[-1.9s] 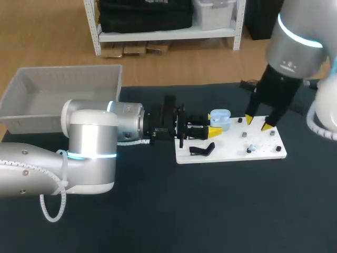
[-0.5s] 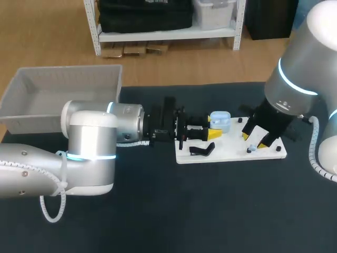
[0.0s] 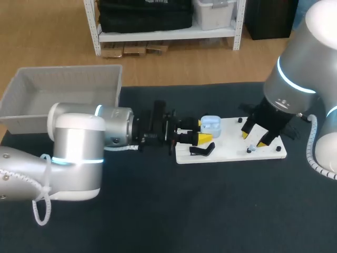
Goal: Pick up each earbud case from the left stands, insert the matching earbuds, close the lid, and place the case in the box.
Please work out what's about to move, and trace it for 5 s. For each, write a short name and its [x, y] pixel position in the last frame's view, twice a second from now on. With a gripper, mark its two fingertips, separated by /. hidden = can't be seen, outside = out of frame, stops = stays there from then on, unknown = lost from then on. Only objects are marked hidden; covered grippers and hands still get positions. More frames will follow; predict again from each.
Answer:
light blue earbud case: [211, 127] [213, 130] [213, 131] [213, 133] stops
robot's left gripper: [211, 129]/[211, 136] [213, 133]/[214, 139] [214, 133]/[214, 140] [215, 136]/[215, 143] stops
robot's right gripper: [248, 139]/[259, 146] [246, 141]/[258, 147] [248, 142]/[259, 148] [248, 146]/[260, 152] [248, 148]/[259, 153] [248, 148]/[258, 152] [250, 149]/[257, 152] [250, 149]/[257, 152] [250, 150]/[256, 152] [250, 148]/[256, 150] [253, 145]/[259, 147]

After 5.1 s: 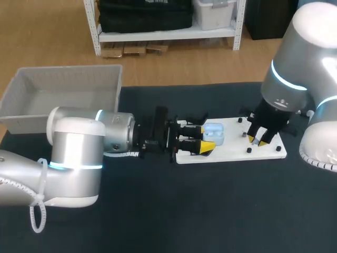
light blue earbud: [255, 142] [260, 126] [246, 119] [238, 118] [230, 119] [220, 121] [212, 125] [210, 127] [211, 129] stops
robot's right gripper: [254, 143]/[260, 145] [258, 128]/[264, 129] [243, 118]/[250, 119] [236, 119]/[243, 119] [224, 121]/[231, 121] [217, 123]/[224, 122] [209, 128]/[216, 127] [208, 129]/[215, 129] [208, 130]/[215, 130] stops

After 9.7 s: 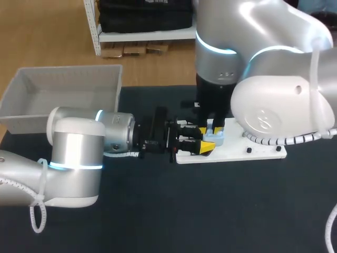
light blue earbud case: [213, 134] [213, 134] [213, 134] [213, 134] [213, 134] [213, 134] [213, 134] [213, 136] [213, 137] [205, 131] [177, 110]
robot's left gripper: [214, 137]/[214, 144] [213, 137]/[214, 144] [213, 137]/[213, 144] [214, 137]/[214, 144] [214, 137]/[214, 144] [214, 137]/[214, 144] [214, 137]/[214, 144] [214, 137]/[214, 144] [214, 137]/[214, 144] [207, 132]/[208, 138] [180, 109]/[181, 116]
robot's right gripper: [207, 133]/[214, 133] [206, 135]/[212, 134] [205, 134]/[212, 134] [201, 130]/[214, 129] [207, 117]/[228, 117] [215, 112]/[244, 114] [218, 121]/[245, 123] [217, 128]/[243, 129] [216, 115]/[244, 117] [224, 117]/[261, 119] [226, 120]/[262, 122]

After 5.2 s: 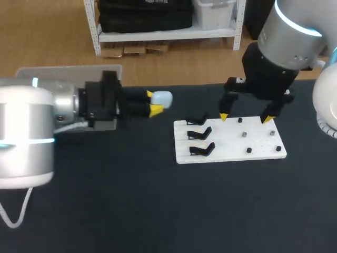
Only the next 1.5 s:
light blue earbud case: [161, 100] [120, 81] [90, 87] [83, 76]
robot's left gripper: [160, 99]/[162, 106] [118, 82]/[121, 87] [88, 91]/[92, 96] [80, 77]/[85, 81]

